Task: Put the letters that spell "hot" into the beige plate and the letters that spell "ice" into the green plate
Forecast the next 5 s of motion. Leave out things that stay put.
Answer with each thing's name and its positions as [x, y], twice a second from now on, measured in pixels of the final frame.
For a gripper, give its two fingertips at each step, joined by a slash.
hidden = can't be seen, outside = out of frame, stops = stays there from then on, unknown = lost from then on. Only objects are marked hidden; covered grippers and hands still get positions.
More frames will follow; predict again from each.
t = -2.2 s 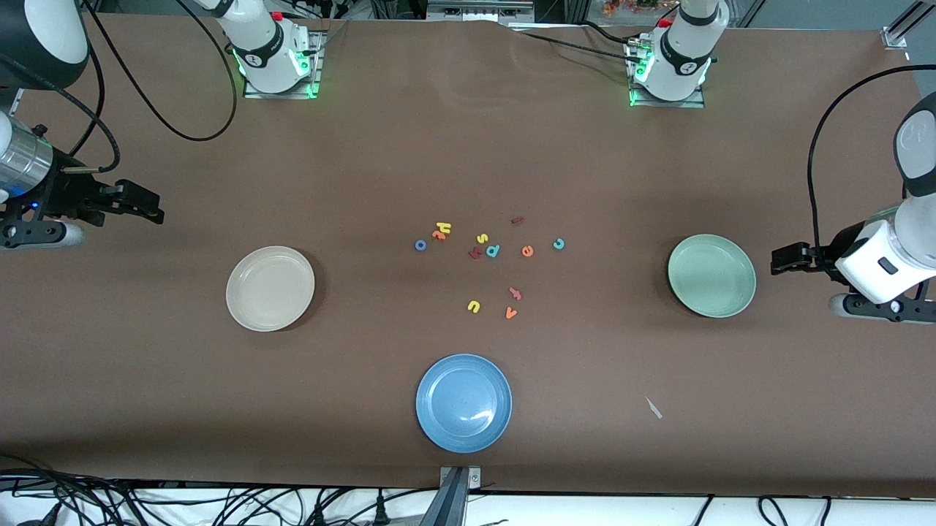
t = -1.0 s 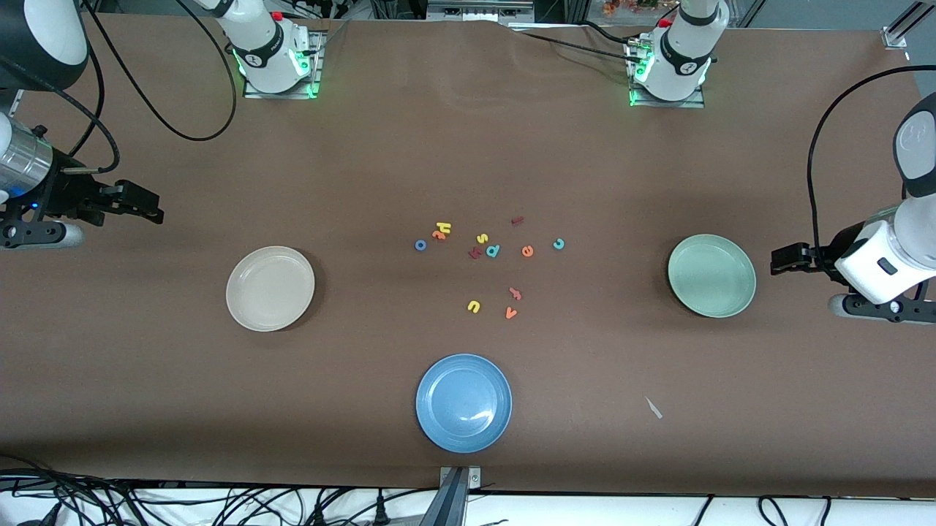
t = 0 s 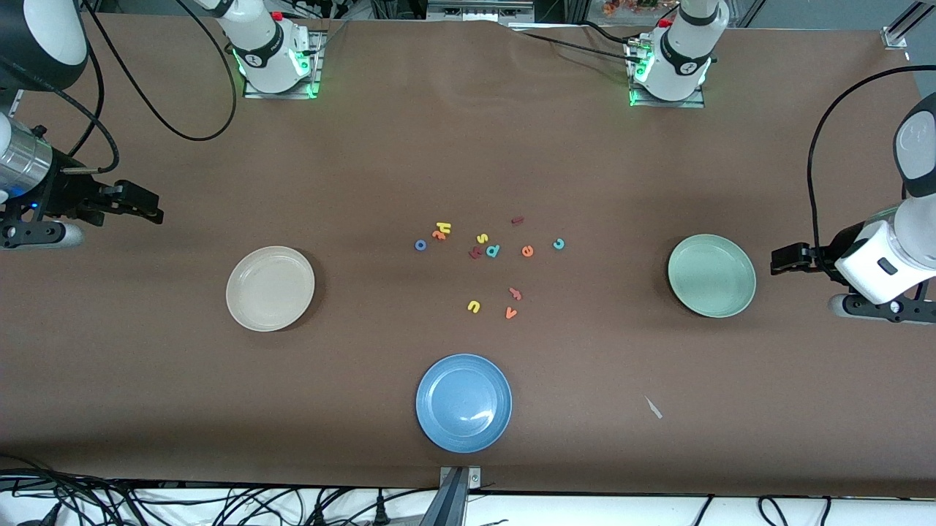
robot's left gripper: [775, 269]/[830, 274] [775, 269]/[830, 274] [772, 268]/[827, 274] [766, 268]/[820, 273] [765, 266]/[819, 272] [724, 261]/[773, 262] [647, 246]/[692, 239] [587, 243]/[624, 230] [564, 253]/[594, 234] [551, 257]/[578, 235] [545, 251]/[571, 228]

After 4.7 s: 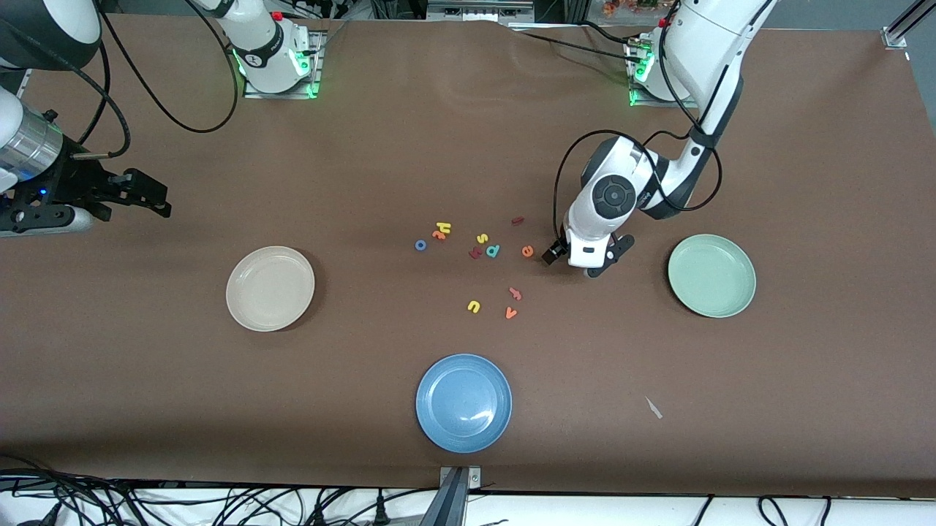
robot's left gripper: [550, 256]/[577, 233] [544, 249]/[567, 229] [548, 247]/[561, 236] [550, 245]/[557, 239] [562, 251]/[569, 245] [624, 252]/[633, 247] [711, 254]/[721, 251] [700, 260]/[710, 257] [680, 272]/[715, 260] [623, 264]/[660, 246] [557, 252]/[591, 232]
robot's right gripper: [112, 216]/[166, 212] [113, 216]/[167, 213] [116, 215]/[170, 212] [121, 215]/[174, 212] [124, 214]/[176, 211] [123, 216]/[175, 213] [121, 220]/[177, 218] [128, 218]/[183, 215] [121, 218]/[176, 216] [119, 219]/[175, 216] [151, 215]/[204, 210]

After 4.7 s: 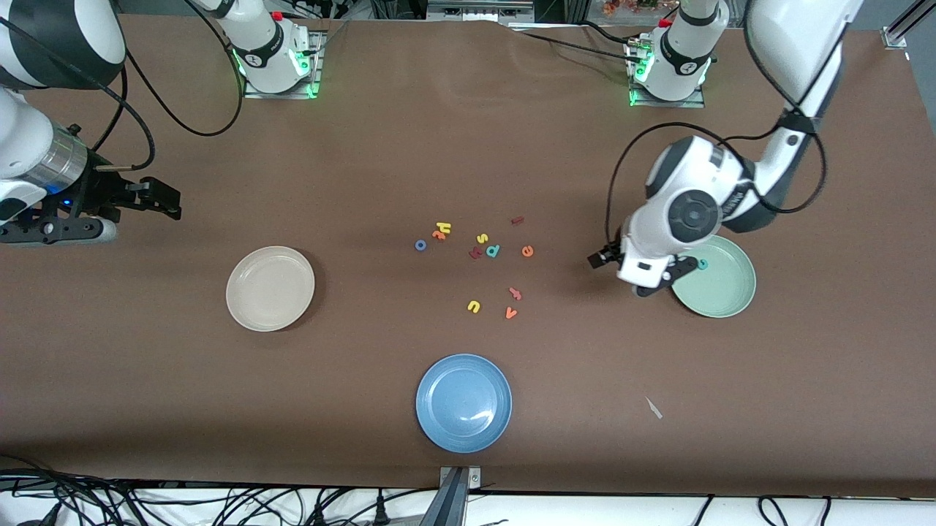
robot's left gripper: [599, 258]/[634, 239] [536, 251]/[568, 233] [521, 251]/[548, 237] [514, 253]/[536, 240] [520, 252]/[530, 246] [525, 256]/[534, 250] [589, 258]/[599, 252] [676, 254]/[687, 250] [689, 261]/[699, 259] [679, 268]/[710, 259] [620, 252]/[657, 236]
robot's right gripper: [122, 217]/[177, 215] [180, 216]/[232, 211] [278, 238]/[325, 238] [355, 253]/[397, 259] [367, 256]/[406, 263] [390, 246]/[426, 254] [399, 242]/[434, 252] [404, 239]/[438, 249] [408, 242]/[433, 249] [418, 246]/[430, 249] [383, 249]/[395, 252]

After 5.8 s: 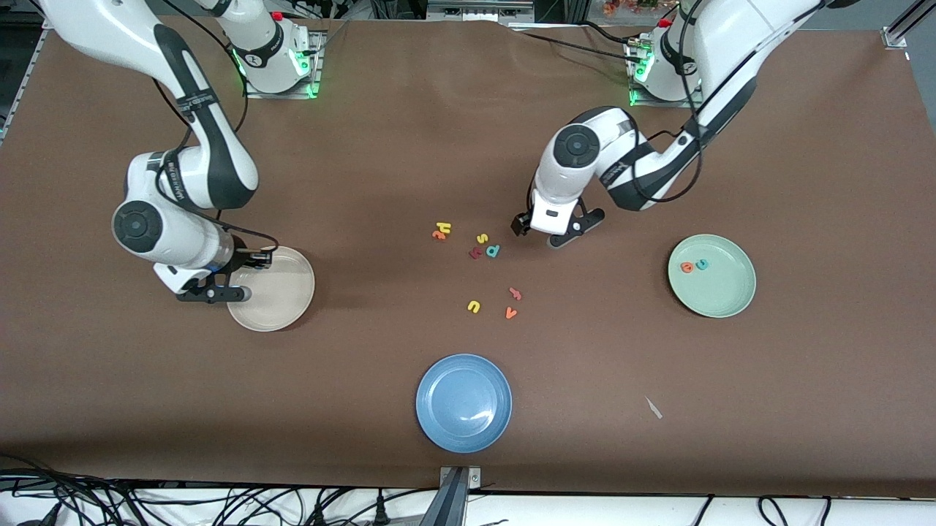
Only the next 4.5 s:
robot's left gripper: [523, 231]/[555, 212] [517, 233]/[545, 214] [500, 225]/[528, 207] [509, 225]/[524, 215] [511, 224]/[522, 217] [512, 224]/[521, 218] [524, 247]/[533, 240] [603, 285]/[612, 277] [705, 284]/[717, 278] [738, 275]/[757, 268]
robot's right gripper: [252, 264]/[265, 264] [249, 264]/[269, 264] [297, 254]/[321, 258] [327, 250]/[352, 255] [330, 249]/[356, 255] [330, 249]/[356, 255] [347, 246]/[380, 252] [380, 240]/[416, 248] [420, 230]/[452, 243] [425, 228]/[455, 241]

